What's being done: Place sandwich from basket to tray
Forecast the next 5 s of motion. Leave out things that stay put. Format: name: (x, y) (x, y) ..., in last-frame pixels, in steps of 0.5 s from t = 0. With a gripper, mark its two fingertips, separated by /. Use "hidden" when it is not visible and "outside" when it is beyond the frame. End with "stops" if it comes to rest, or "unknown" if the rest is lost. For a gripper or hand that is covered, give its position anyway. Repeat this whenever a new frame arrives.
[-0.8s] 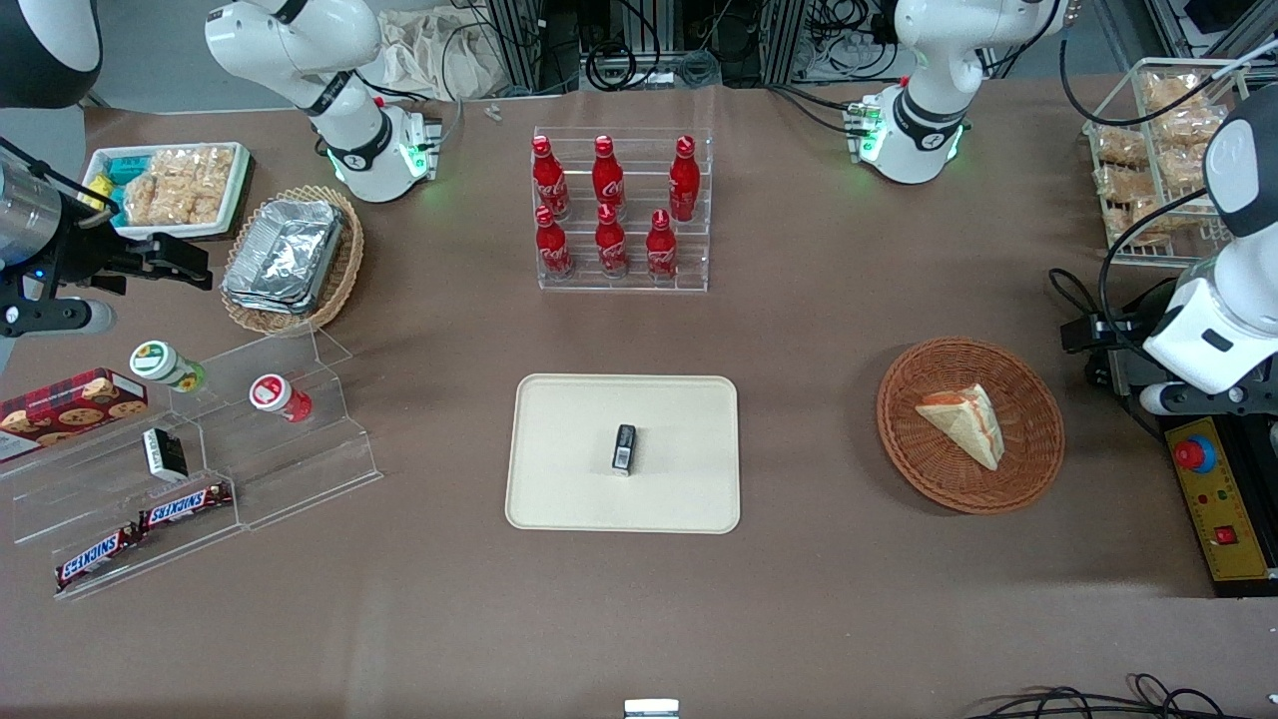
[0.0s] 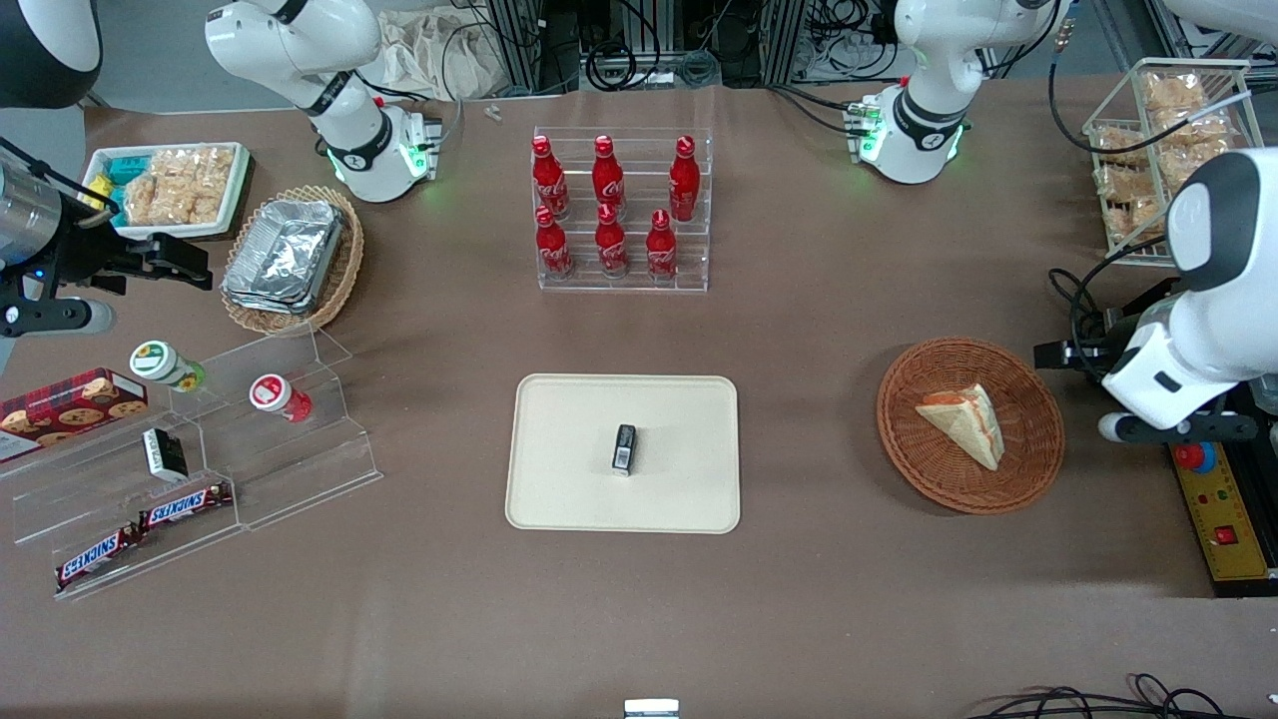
triangular sandwich: (965, 423) (965, 423) (965, 423) (965, 423) (965, 423) (974, 408) (997, 378) (986, 368) (912, 385) (824, 414) (786, 430)
gripper: (1042, 372)/(1115, 370) (999, 395)/(1063, 388) (980, 414)/(1030, 387) (967, 427)/(1002, 389) (969, 431)/(993, 398) (979, 411)/(987, 399) (1014, 369)/(1021, 361) (998, 358)/(1009, 354) (927, 344)/(938, 343) (817, 414)/(828, 414) (745, 421)/(755, 420)

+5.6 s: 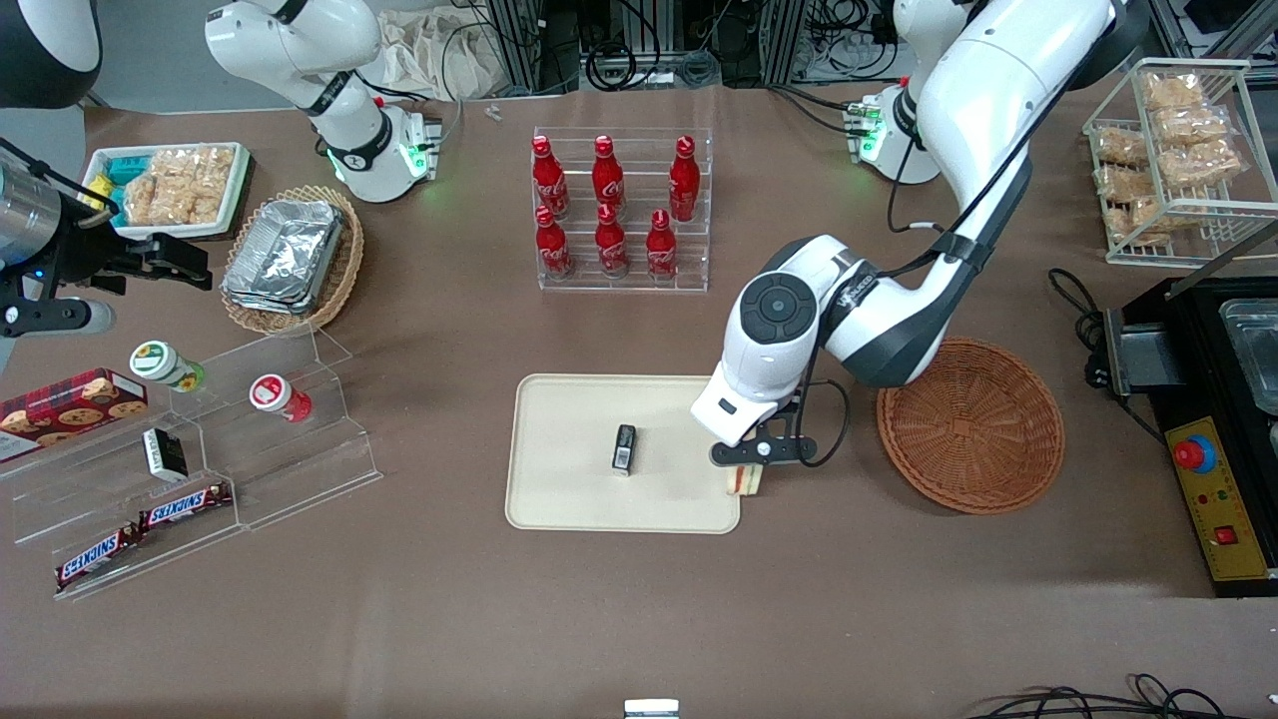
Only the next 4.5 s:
triangular sandwich: (743, 447) (729, 447) (715, 446) (705, 445) stops
gripper: (738, 433)/(748, 432) (707, 434)/(716, 434) (699, 435)/(724, 434) (691, 431)/(746, 428) (760, 415)/(822, 417) (904, 365)/(978, 372) (1003, 346)/(1082, 350) (1047, 338)/(1130, 345) (1055, 338)/(1137, 343) (1060, 341)/(1140, 342)

